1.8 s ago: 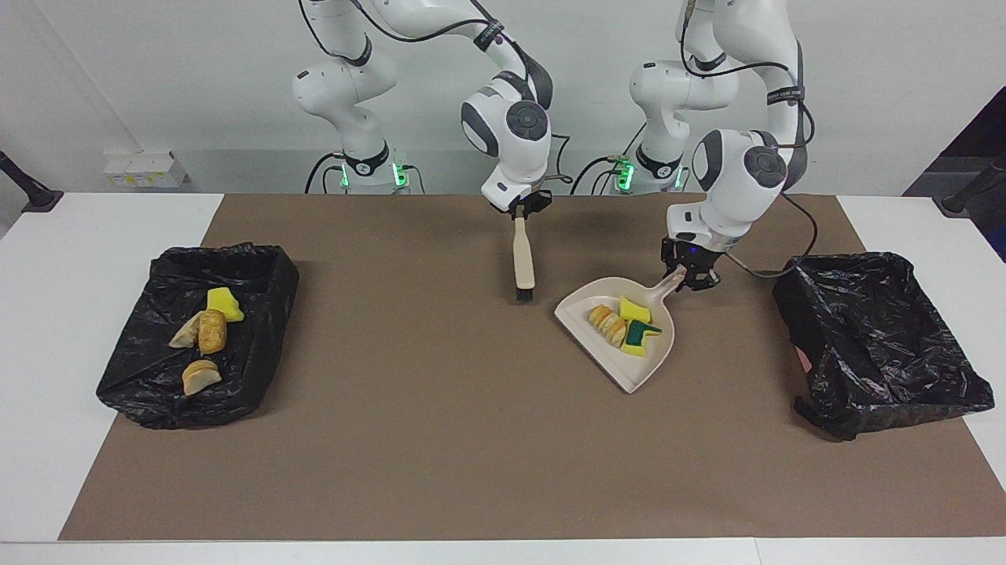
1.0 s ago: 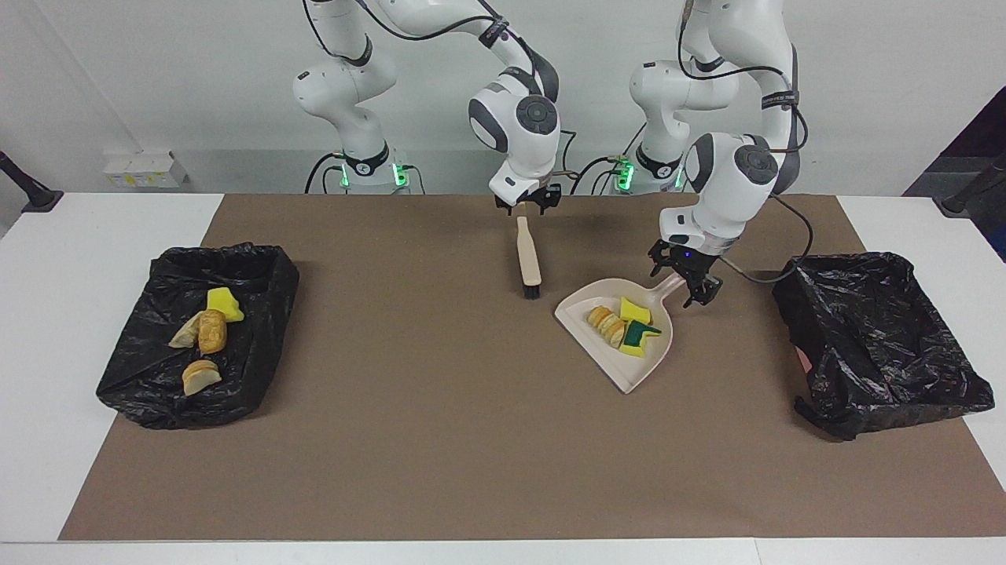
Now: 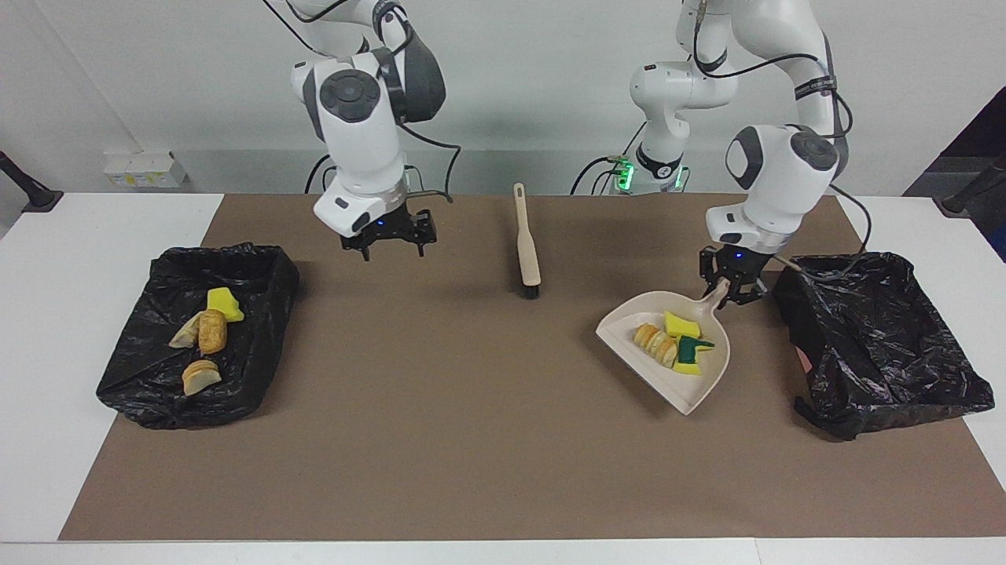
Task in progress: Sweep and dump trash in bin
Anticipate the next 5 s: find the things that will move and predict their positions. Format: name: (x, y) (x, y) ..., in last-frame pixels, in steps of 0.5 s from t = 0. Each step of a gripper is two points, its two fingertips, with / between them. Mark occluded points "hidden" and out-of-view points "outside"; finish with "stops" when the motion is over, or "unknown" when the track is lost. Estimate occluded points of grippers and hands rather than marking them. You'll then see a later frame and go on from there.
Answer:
beige dustpan: (668, 344) (784, 336) (899, 317) (919, 303) (928, 289) (935, 278) (935, 276) (933, 268) (920, 263) (938, 260) (859, 299)
ridged bread piece: (656, 344) (768, 339) (881, 322) (876, 321) (860, 321) (847, 322) (846, 322) (846, 322) (846, 322) (846, 322) hidden
yellow sponge piece: (682, 325) (784, 313) (891, 292) (886, 293) (871, 296) (859, 298) (860, 296) (859, 294) (854, 294) (853, 293) hidden
green and yellow sponge piece: (692, 355) (807, 345) (920, 322) (928, 310) (925, 299) (922, 290) (921, 286) (909, 286) (874, 298) (866, 302) hidden
robot's left gripper: (711, 297)/(723, 307) (806, 278)/(822, 286) (914, 252)/(933, 259) (977, 231)/(996, 239) (982, 224)/(1000, 234) (999, 208)/outside (981, 208)/(1000, 219) (973, 199)/(992, 210) (950, 204)/(968, 215) (991, 180)/outside (896, 217)/(917, 225)
robot's right gripper: (367, 258)/(417, 254) (270, 252)/(325, 251) (223, 218)/(280, 216) (230, 214)/(287, 210) stops

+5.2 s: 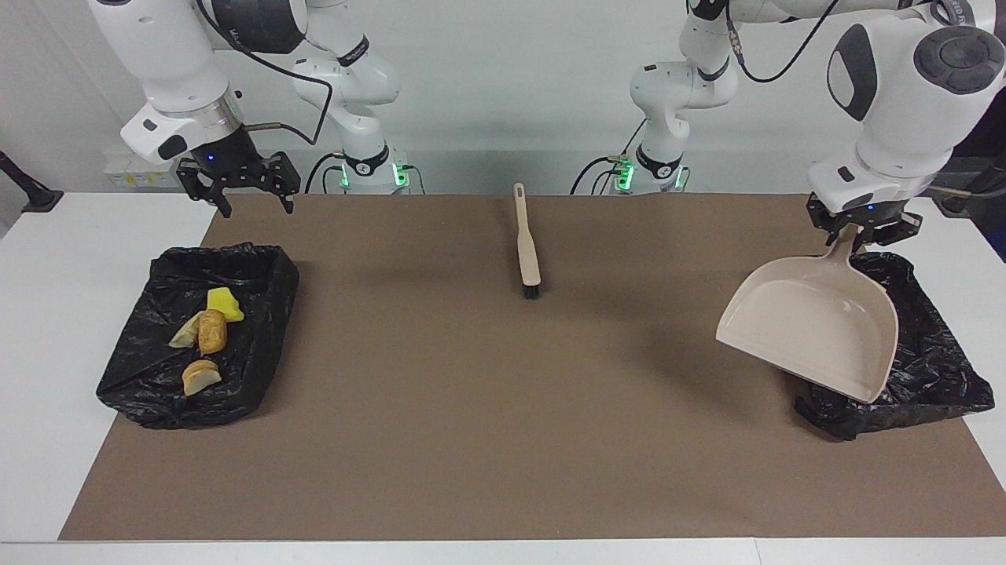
beige dustpan: (814, 320) (666, 359) (547, 384) (511, 380) stops
robot's left gripper: (833, 241)/(854, 246) (660, 283)/(678, 286) (544, 319)/(560, 321) (510, 322)/(524, 323) (520, 324)/(552, 328) (612, 301)/(662, 304) (706, 262)/(759, 267) (750, 215)/(807, 219) (757, 185)/(814, 190) stops

